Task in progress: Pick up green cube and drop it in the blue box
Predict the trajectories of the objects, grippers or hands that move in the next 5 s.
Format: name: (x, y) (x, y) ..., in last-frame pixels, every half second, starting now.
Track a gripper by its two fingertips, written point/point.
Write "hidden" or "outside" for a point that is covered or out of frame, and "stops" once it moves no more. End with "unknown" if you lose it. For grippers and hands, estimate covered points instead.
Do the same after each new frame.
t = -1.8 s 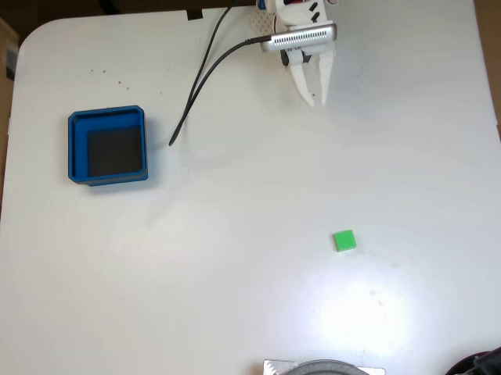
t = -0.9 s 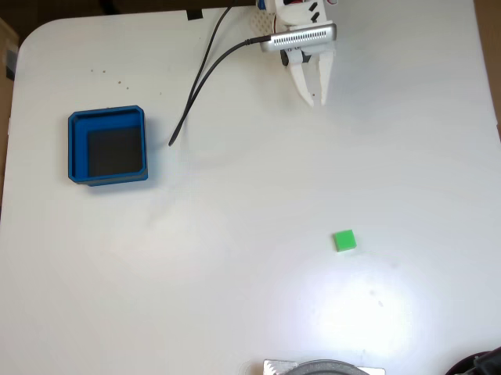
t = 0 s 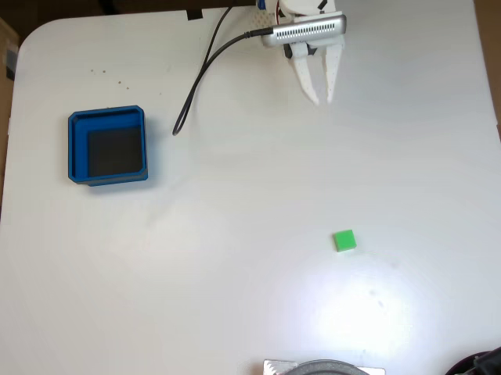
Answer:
gripper: (327, 105)/(324, 106) (334, 127)/(331, 128) (343, 168)/(339, 169) (368, 199)/(365, 200) (362, 208)/(359, 209) (361, 216)/(358, 217) (361, 223)/(358, 224) (361, 225)/(358, 226) (357, 226)/(354, 227) (346, 229)/(342, 230) (346, 229)/(333, 234)

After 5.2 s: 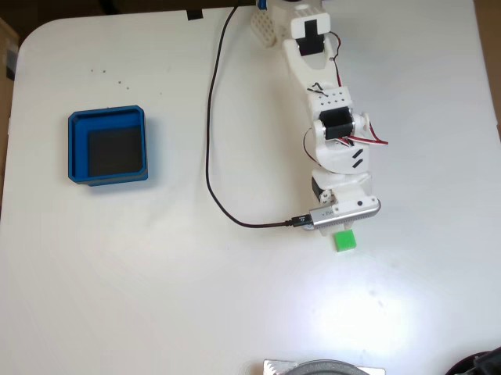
green cube: (344, 241) (344, 241) (344, 241) (344, 241) (344, 241) (345, 241) (345, 241) (342, 241) (342, 238) (342, 234) (292, 203)
gripper: (346, 230)/(333, 234) (350, 229)/(337, 233) (360, 226)/(342, 233) (359, 234)/(341, 241) (360, 239)/(341, 247) (360, 243)/(341, 251) (358, 243)/(340, 251) (351, 245)/(343, 248) (349, 245)/(341, 248) (349, 239)/(340, 242) (343, 209)/(333, 212)

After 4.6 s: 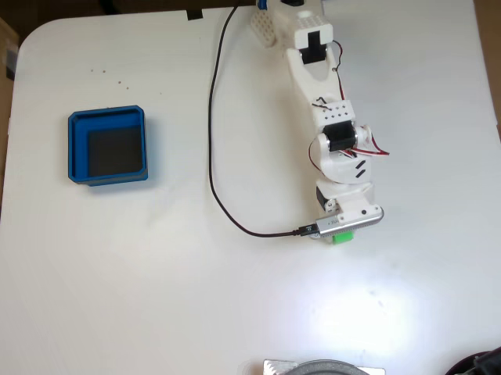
green cube: (342, 233) (279, 196) (216, 160) (158, 128) (131, 123) (101, 135) (101, 136) (101, 136) (102, 141) (108, 162) (108, 162)
gripper: (350, 236)/(341, 239) (335, 198)/(324, 201) (252, 162)/(241, 161) (165, 131)/(155, 127) (140, 131)/(132, 126) (106, 146)/(99, 140) (107, 147)/(100, 141) (107, 147)/(100, 141) (107, 147)/(99, 140) (107, 147)/(97, 138) (106, 147)/(90, 133)

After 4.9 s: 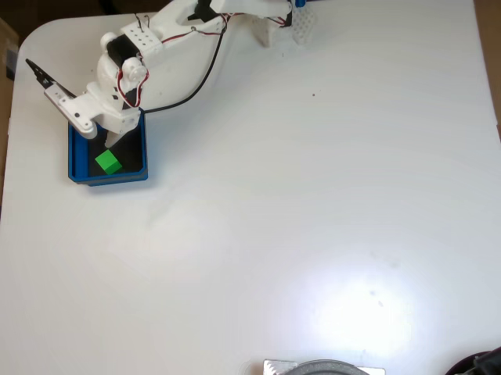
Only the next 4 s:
gripper: (106, 147)/(92, 135) (106, 147)/(90, 133) (84, 123)/(66, 107) (90, 76)/(70, 56) (140, 46)/(128, 35) (178, 24)/(176, 22) (204, 47)/(203, 46) (206, 92)/(205, 91) (270, 113)/(268, 112)

